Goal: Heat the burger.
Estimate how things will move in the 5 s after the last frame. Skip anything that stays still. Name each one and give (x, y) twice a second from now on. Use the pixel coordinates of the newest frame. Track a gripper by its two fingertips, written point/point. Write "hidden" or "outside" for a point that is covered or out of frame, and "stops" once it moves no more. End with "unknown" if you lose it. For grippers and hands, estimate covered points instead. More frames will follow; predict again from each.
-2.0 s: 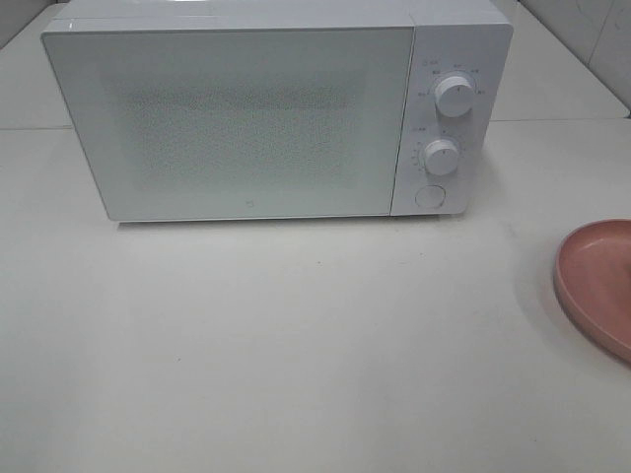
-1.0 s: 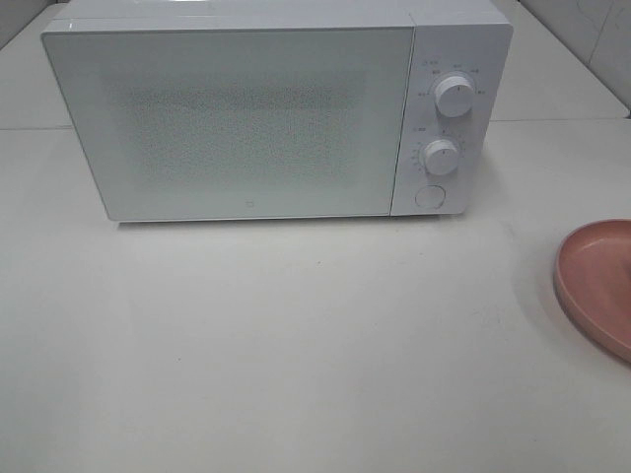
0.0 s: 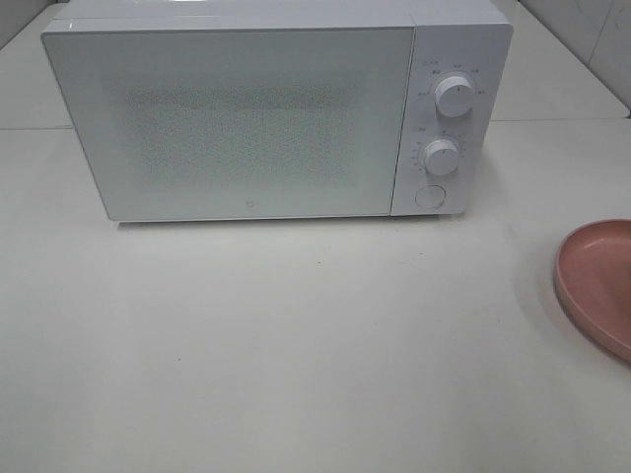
black robot gripper: outside outside (576, 110)/(606, 106) (524, 109)/(555, 105) (479, 133)/(508, 133) (452, 169)/(477, 171) (458, 174)/(479, 174) (469, 183)/(481, 190) (462, 200)/(467, 213) (457, 207)/(459, 218) (458, 208)/(459, 218)

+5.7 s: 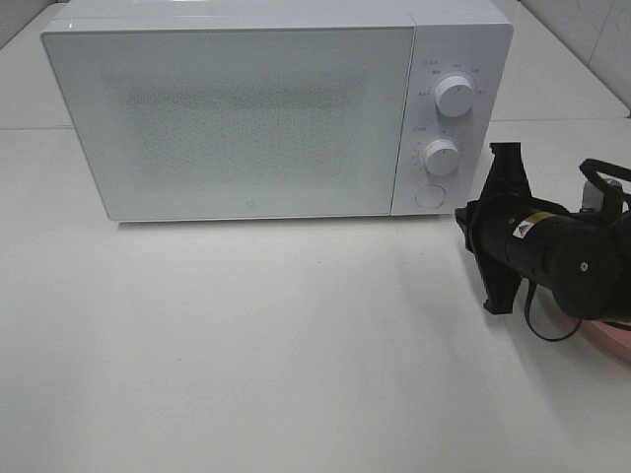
white microwave door: (240, 128) (240, 128) (240, 128) (240, 128) (240, 128) (228, 159) (180, 200) (166, 209) (158, 215) stops
black robot gripper: (458, 210)/(459, 219) (440, 198)/(442, 206) (431, 197)/(433, 204) (429, 196)/(431, 203) (427, 193)/(429, 200) (423, 191)/(425, 199) (423, 191)/(425, 199) (419, 191)/(421, 200) (416, 184)/(419, 194) (417, 162)/(423, 194) (418, 182)/(434, 235)

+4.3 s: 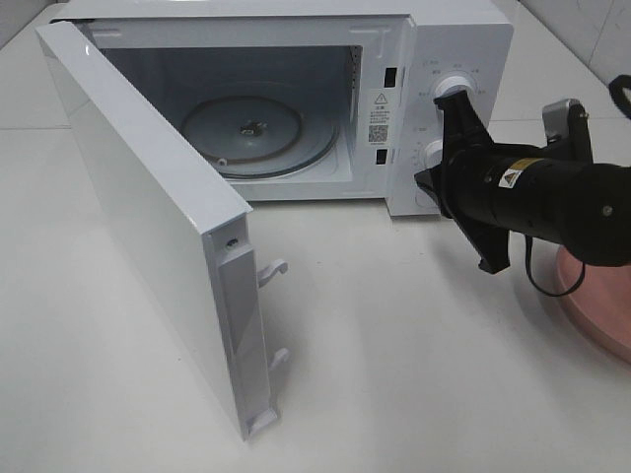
black robot gripper: (416, 175)/(421, 185) (419, 143)/(426, 208) (430, 240)/(462, 270) (489, 317)/(538, 308) (510, 325)/(552, 317) (560, 301)/(601, 289) (561, 303)/(606, 288) (541, 319)/(619, 301) (537, 327)/(607, 312) (552, 322)/(595, 313) (568, 319)/(589, 313)

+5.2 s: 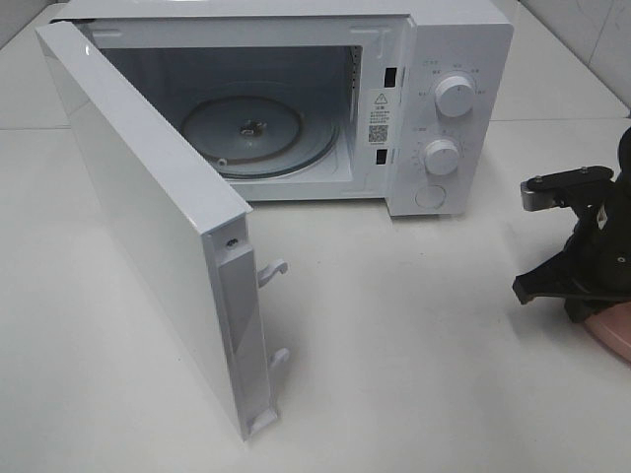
pink plate: (629, 292) (629, 294) hidden hidden hidden hidden hidden (629, 304) (616, 291) (580, 275) (525, 265)
burger with lettuce: hidden hidden hidden hidden hidden hidden hidden hidden hidden (614, 229) (546, 216)
black robot gripper: (575, 318)/(587, 313) (584, 323)/(595, 318) (608, 309)/(613, 304) (629, 296)/(629, 292) (629, 312)/(629, 307) (629, 342)/(629, 337) (629, 354)/(629, 346) (629, 365)/(629, 356) (629, 355)/(629, 345) (616, 334)/(620, 322) (573, 317)/(576, 305)

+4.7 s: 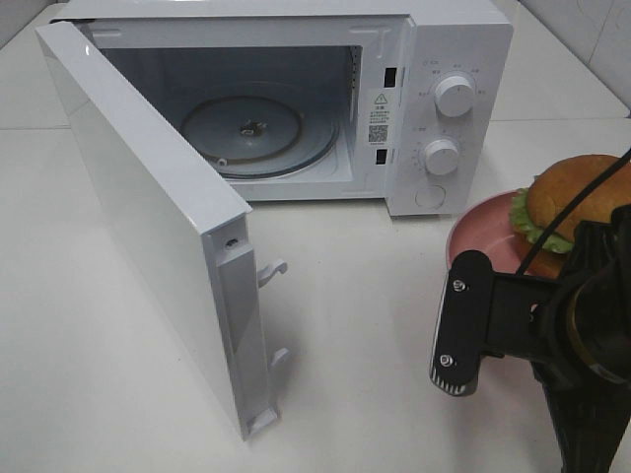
pink plate: (553, 268) (507, 262) (447, 259) (416, 264) (390, 269) (373, 267) (334, 248) (332, 232) (319, 211) (297, 195) (278, 183)
burger with lettuce: (581, 219) (523, 214) (444, 206) (403, 211) (369, 217) (353, 214) (313, 189) (318, 174) (309, 158) (282, 147) (261, 140)
black robot gripper: (596, 322)/(599, 310) (557, 313)/(560, 302) (501, 306)/(504, 295) (475, 308)/(477, 296) (453, 309)/(456, 297) (444, 303)/(447, 291) (411, 284)/(414, 272) (409, 267)/(411, 255) (392, 243)/(395, 232) (361, 224)/(364, 213) (335, 208)/(338, 197)

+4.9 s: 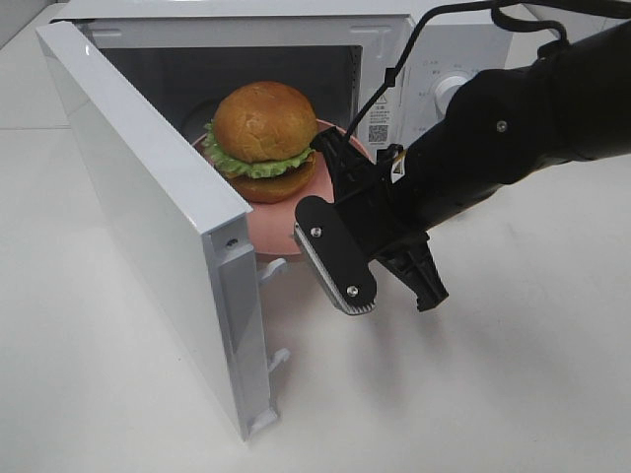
pink plate: (280, 185) (271, 172) (262, 158) (252, 144) (252, 138) (252, 137) (257, 137) (262, 136) stops
burger with lettuce: (262, 142) (255, 131) (248, 119) (245, 104) (250, 99) (253, 99) (258, 100) (265, 99) stops
black robot gripper: (338, 211)/(341, 200) (324, 197)/(326, 186) (309, 182)/(311, 172) (294, 167)/(296, 157) (290, 163)/(292, 153) (287, 164)/(289, 154) (289, 164)/(291, 155) (290, 164)/(293, 152) (289, 170)/(293, 144) (291, 179)/(296, 123) (315, 202)/(320, 121)

